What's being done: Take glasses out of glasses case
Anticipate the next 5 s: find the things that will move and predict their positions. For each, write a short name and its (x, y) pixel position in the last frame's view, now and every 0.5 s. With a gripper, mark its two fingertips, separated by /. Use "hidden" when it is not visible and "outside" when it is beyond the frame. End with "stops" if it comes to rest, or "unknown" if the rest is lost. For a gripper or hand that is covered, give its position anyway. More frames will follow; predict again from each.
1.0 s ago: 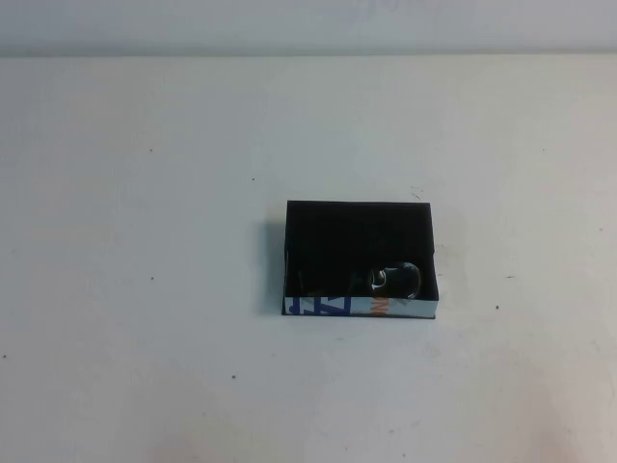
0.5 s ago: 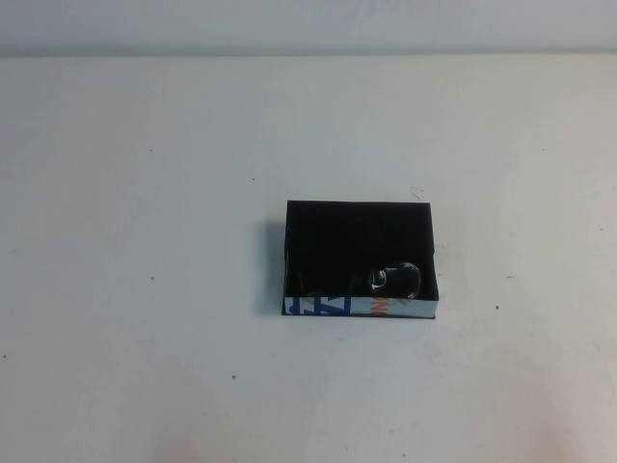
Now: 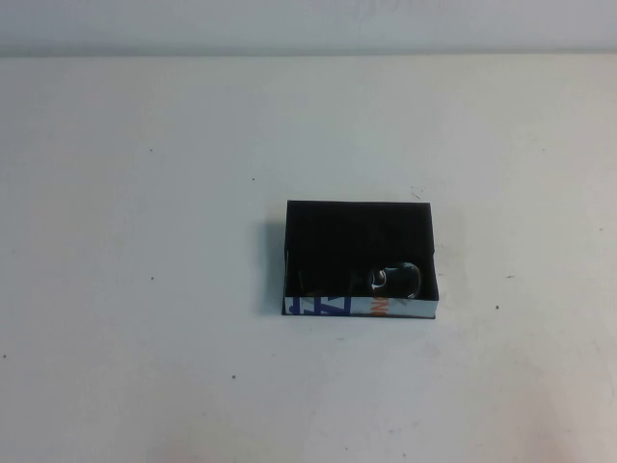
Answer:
dark-framed glasses: (360, 285) (360, 285) (360, 285) (360, 285) (360, 285) (362, 296) (362, 296) (362, 296) (362, 296) (368, 258) (446, 282)
robot's right gripper: outside outside outside outside (511, 263)/(511, 263) (415, 271)/(415, 271) (358, 282)/(360, 248) (354, 291)/(356, 264) (355, 304)/(356, 279) (360, 274)/(361, 269) (446, 169)/(453, 167)

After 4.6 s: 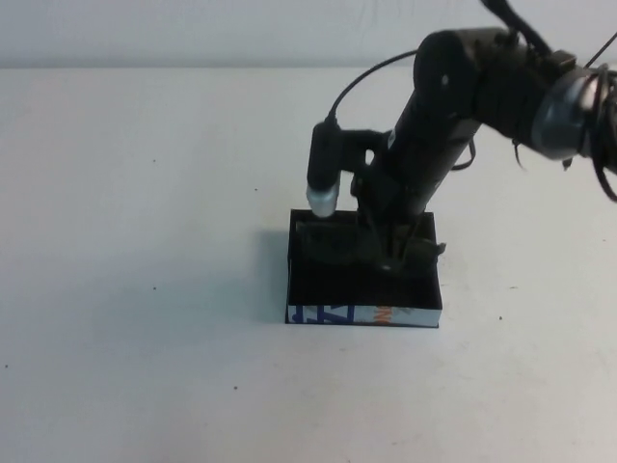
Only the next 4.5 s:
dark-framed glasses: (369, 248) (466, 291) (562, 334) (543, 326) (534, 318) stops
robot's right gripper: (362, 254)/(363, 248) (497, 189)/(504, 188) (560, 328)/(567, 328) (539, 322)/(548, 323) (545, 299)/(574, 300) outside outside outside outside outside

